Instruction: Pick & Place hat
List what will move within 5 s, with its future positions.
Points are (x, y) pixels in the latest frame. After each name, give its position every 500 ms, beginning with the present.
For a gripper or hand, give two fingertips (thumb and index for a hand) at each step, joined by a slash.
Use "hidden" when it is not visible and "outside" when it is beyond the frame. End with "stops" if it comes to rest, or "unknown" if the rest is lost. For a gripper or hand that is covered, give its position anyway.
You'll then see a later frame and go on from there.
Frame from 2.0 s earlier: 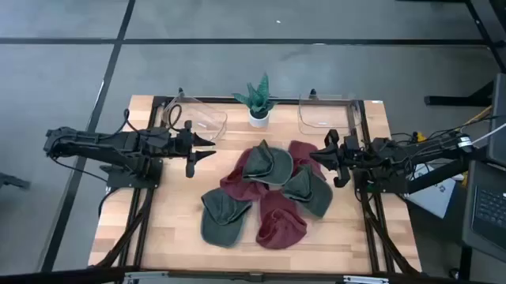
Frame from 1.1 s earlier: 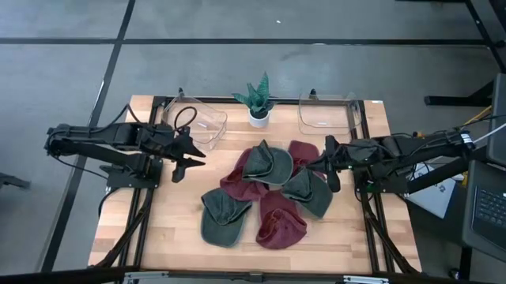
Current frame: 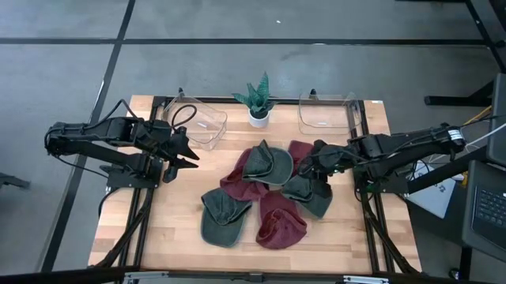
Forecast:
dark green baseball cap: (308, 192) (308, 192) (308, 192) (308, 192) (308, 192) (308, 187) (311, 171) (316, 150) (315, 115) (326, 96) (330, 93)
robot's right gripper: (301, 178)/(301, 173) (297, 179)/(297, 170) (300, 180)/(299, 172) (300, 182)/(298, 174) (300, 179)/(300, 178) (300, 176)/(300, 175) (307, 159)/(307, 159) (313, 130)/(313, 130) (323, 98)/(323, 98) (334, 80)/(334, 80) (343, 74)/(343, 74)

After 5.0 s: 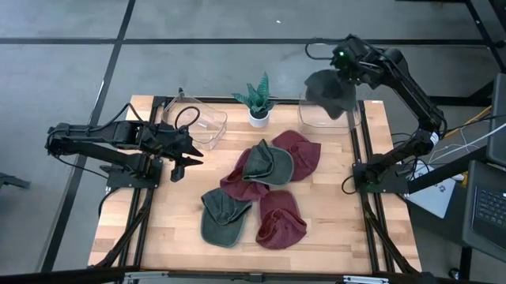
dark green baseball cap: (330, 93) (335, 100) (339, 105) (333, 104) (325, 100) (330, 101) (333, 99) (328, 95) stops
operator's hand: outside outside outside outside outside (389, 278)/(394, 260) (384, 274)/(389, 255) (374, 269)/(381, 251) (374, 264)/(384, 245) stops
robot's right gripper: (343, 74)/(343, 74) (337, 84)/(337, 84) (346, 96)/(346, 96) (339, 91)/(339, 91) (335, 81)/(335, 81) (332, 84)/(332, 84) (332, 84)/(332, 84) (326, 83)/(326, 83) (331, 76)/(331, 76) (330, 76)/(332, 73) (327, 80)/(332, 74)

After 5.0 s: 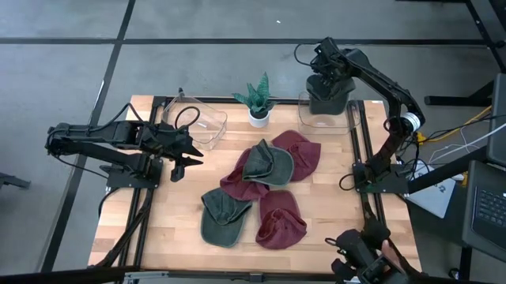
operator's hand: (375, 261)/(385, 242) (386, 280)/(392, 265) outside outside outside outside outside outside outside outside outside
robot's left gripper: (203, 157)/(203, 163) (203, 157)/(203, 163) (203, 157)/(203, 163) (203, 157)/(203, 163) (203, 157)/(203, 163) (203, 157)/(203, 163) (206, 154)/(205, 161) (214, 152)/(214, 159) (233, 153)/(233, 158) (247, 172)/(248, 177) (248, 176)/(250, 182)
robot's right gripper: (327, 80)/(332, 74) (329, 77)/(335, 71) (301, 112)/(303, 106) (297, 145)/(298, 139) (275, 154)/(276, 147) (275, 157)/(275, 150) (280, 157)/(281, 150) (283, 157)/(284, 150) (295, 149)/(295, 141) (300, 141)/(300, 133) (300, 141)/(300, 133)

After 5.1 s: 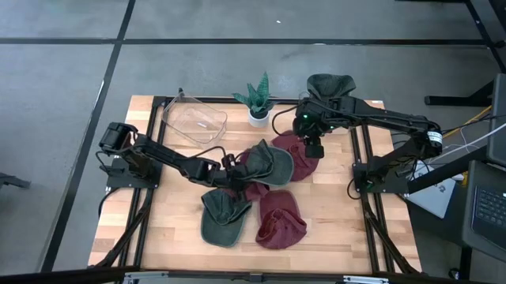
dark green baseball cap: (267, 164) (268, 164) (268, 164) (269, 164) (263, 157) (257, 142) (261, 127) stops
robot's left gripper: (248, 176)/(250, 182) (260, 177)/(260, 183) (266, 178)/(266, 184) (268, 181)/(268, 181) (255, 179)/(255, 179) (246, 166)/(246, 166) (246, 146)/(245, 146) (247, 144)/(247, 144) (247, 143)/(247, 143) (247, 143)/(246, 143) (252, 143)/(250, 143)
robot's right gripper: (300, 142)/(300, 134) (300, 142)/(300, 134) (301, 142)/(300, 134) (301, 142)/(300, 134) (297, 141)/(297, 132) (286, 124)/(287, 115) (278, 109)/(279, 99) (274, 106)/(274, 97) (276, 104)/(276, 95) (272, 109)/(272, 104) (273, 109)/(273, 109)

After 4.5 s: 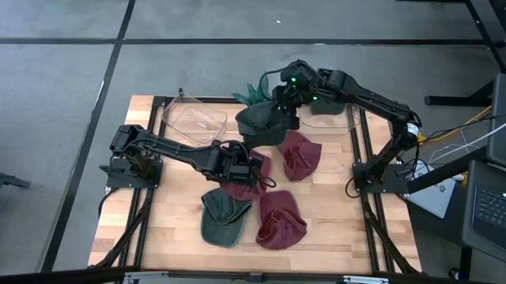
dark green baseball cap: (262, 125) (264, 125) (267, 126) (275, 121) (293, 110) (311, 98) (316, 101) (321, 104) stops
robot's left gripper: (247, 143)/(246, 143) (252, 143)/(250, 143) (267, 147)/(260, 150) (256, 160)/(253, 169) (234, 147)/(233, 157) (212, 129)/(210, 141) (202, 129)/(200, 140) stops
robot's right gripper: (272, 109)/(272, 104) (273, 109)/(273, 109) (273, 109)/(273, 109) (280, 109)/(280, 109) (303, 89)/(303, 89) (323, 80)/(323, 80) (332, 82)/(332, 82) (335, 87)/(335, 87) (332, 89)/(332, 89) (332, 90)/(332, 90) (336, 91)/(336, 91)

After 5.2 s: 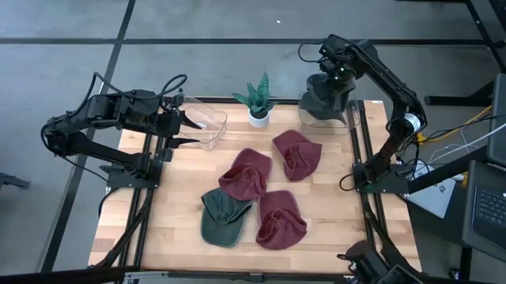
dark green baseball cap: (323, 106) (327, 105) (335, 102) (334, 102) (332, 103) (328, 102) (328, 99) (331, 98) (334, 99) (335, 110) (335, 119)
robot's right gripper: (332, 91)/(332, 91) (343, 88)/(344, 87) (345, 88)/(350, 84) (336, 88)/(340, 82) (331, 88)/(331, 87) (333, 86)/(333, 86) (339, 80)/(339, 80) (339, 78)/(342, 75) (348, 59)/(351, 57) (339, 100)/(339, 100) (336, 99)/(337, 98)

